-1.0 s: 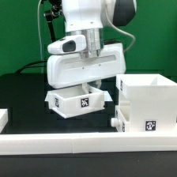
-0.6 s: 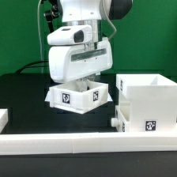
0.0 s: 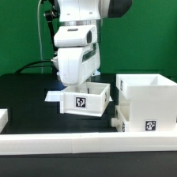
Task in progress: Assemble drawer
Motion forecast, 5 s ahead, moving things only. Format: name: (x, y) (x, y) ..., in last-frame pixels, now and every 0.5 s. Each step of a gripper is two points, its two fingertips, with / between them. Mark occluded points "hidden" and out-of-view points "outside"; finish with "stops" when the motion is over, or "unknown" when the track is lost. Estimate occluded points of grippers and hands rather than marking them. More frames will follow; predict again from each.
white drawer tray with knob: (85, 98) (88, 99) (91, 101) (95, 103) (96, 104) (97, 105) (99, 105) (101, 105) (101, 104) (103, 104) (106, 105)
gripper: (84, 96)/(85, 95) (86, 96)/(87, 95) (90, 99)/(90, 98) (91, 101)/(91, 100) (91, 101)/(91, 100) (90, 100)/(90, 99) (91, 102)/(90, 101) (91, 100)/(91, 100) (90, 100)/(90, 99) (91, 101)/(91, 100) (94, 102)/(94, 101)

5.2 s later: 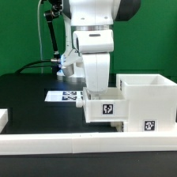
white drawer tray with knob: (106, 105) (108, 105) (109, 105) (109, 106) (110, 106) (110, 106) (110, 106) (116, 105) (123, 105) (129, 105) (133, 105)
gripper: (94, 102)/(94, 101) (98, 102)/(98, 101) (99, 103)/(99, 103) (100, 101)/(99, 97) (95, 87)/(93, 79) (74, 92)/(73, 82) (72, 108)/(71, 97) (90, 113)/(88, 100) (100, 114)/(99, 100) (97, 115)/(98, 101) (116, 112)/(111, 99)

